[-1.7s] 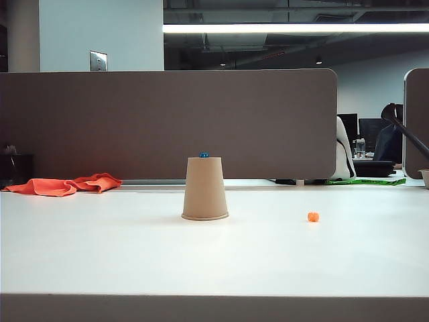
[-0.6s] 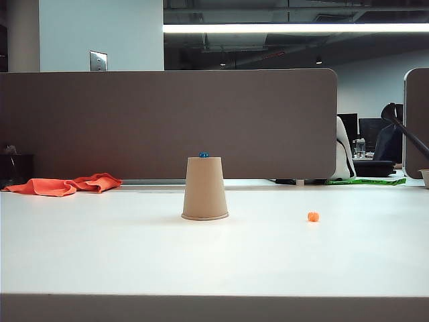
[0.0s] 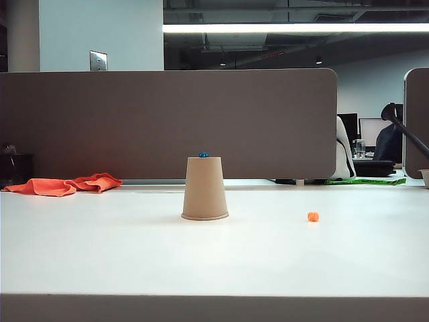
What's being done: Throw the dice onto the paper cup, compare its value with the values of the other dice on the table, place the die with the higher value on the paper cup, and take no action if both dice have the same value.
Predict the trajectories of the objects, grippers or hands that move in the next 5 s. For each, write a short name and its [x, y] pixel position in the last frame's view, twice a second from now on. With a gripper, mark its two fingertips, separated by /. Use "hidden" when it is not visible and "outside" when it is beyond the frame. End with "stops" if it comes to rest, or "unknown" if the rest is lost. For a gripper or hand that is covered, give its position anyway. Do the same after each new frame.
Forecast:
robot's left gripper: outside [57, 89]/[59, 89] [123, 94]/[124, 94] [174, 115]/[175, 116] [187, 127]/[193, 132] [196, 131]/[203, 134] [196, 144]/[204, 145] [196, 150]/[204, 151] [199, 150]/[207, 152] [211, 145]/[219, 147] [211, 149]/[219, 151]
robot's right gripper: outside outside [391, 107]/[392, 108] [385, 99]/[386, 99] [382, 113]/[383, 113] [380, 115]/[380, 115] [380, 115]/[380, 115] [380, 115]/[380, 115] [380, 115]/[380, 115] [383, 121]/[384, 121] [383, 121]/[383, 121]

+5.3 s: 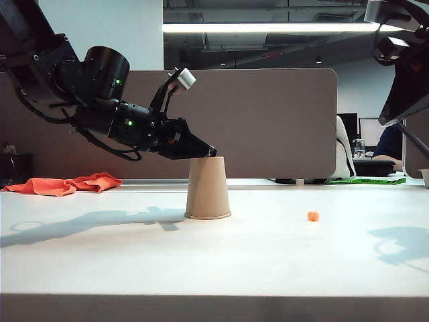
blue die: [208, 156] [211, 151] [205, 142] [165, 153] [141, 165] [136, 171] [140, 187] [153, 203] [170, 199] [175, 199] [175, 199]
robot's left gripper: [212, 150]/[218, 152] [213, 150]/[216, 151] [214, 131]/[217, 131] [168, 148]/[173, 148] [141, 163]/[146, 162] [142, 164]/[147, 164] [129, 177]/[142, 176] [129, 176]/[143, 175] [133, 165]/[134, 165] [137, 164]/[138, 164] [141, 163]/[142, 163]

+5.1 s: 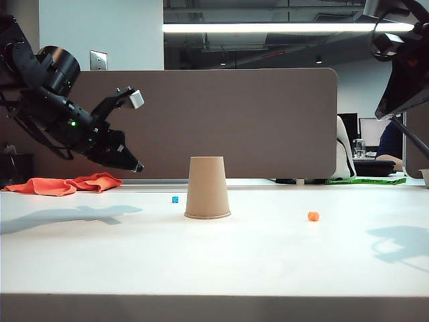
robot's left gripper: [140, 166]/[142, 166] [137, 179]/[138, 180] [139, 170]/[140, 171] stops
robot's right gripper: [379, 114]/[380, 114] [358, 125]/[358, 125] [315, 149]/[324, 148] [315, 169]/[328, 169] [312, 182]/[331, 180] [310, 188]/[325, 186] [308, 203]/[323, 200] [303, 205]/[318, 203] [303, 208]/[317, 205] [306, 212]/[321, 210] [305, 217]/[319, 214]

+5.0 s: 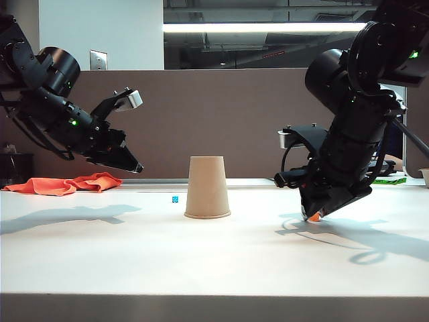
orange die: [313, 217] [313, 217] [319, 218] [323, 219] [324, 219] [324, 219] [324, 219] [325, 219] [325, 219] [313, 195] [269, 143]
robot's right gripper: [305, 217]/[319, 214] [301, 212]/[316, 210] [306, 211]/[311, 211] [306, 213]/[310, 212] [307, 217]/[316, 215] [307, 218]/[319, 216] [310, 220]/[322, 218] [318, 221]/[329, 219] [320, 220]/[326, 219] [309, 200]/[315, 199] [256, 132]/[261, 134]

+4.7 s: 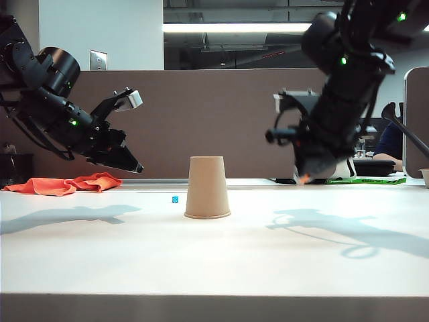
orange die: [304, 178] [252, 126] [216, 117] [200, 130] [204, 139] [205, 147] [206, 148] [208, 154] stops
robot's left gripper: [139, 169]/[141, 169] [139, 169]/[141, 170] [139, 169]/[141, 169] [139, 170]/[141, 170] [139, 170]/[141, 170] [139, 170]/[140, 170] [139, 170]/[140, 170] [139, 170]/[140, 170] [138, 170]/[139, 170] [137, 152]/[138, 152] [133, 118]/[134, 118]
robot's right gripper: [299, 179]/[304, 179] [241, 117]/[245, 119] [212, 103]/[217, 105] [195, 129]/[200, 130] [199, 135]/[204, 135] [201, 146]/[206, 146] [201, 146]/[207, 146] [200, 143]/[207, 143] [219, 82]/[219, 82] [285, 84]/[286, 84] [361, 76]/[362, 76]

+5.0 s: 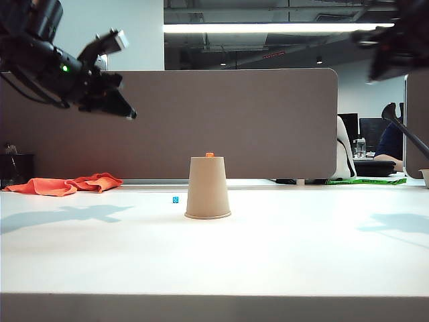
robot's left gripper: [132, 114]/[134, 114] [117, 75]/[119, 75] [82, 64]/[84, 64] [33, 41]/[36, 41] [11, 19]/[14, 19] outside outside outside outside outside outside
robot's right gripper: [368, 77]/[369, 77] outside outside outside outside outside outside outside outside outside outside

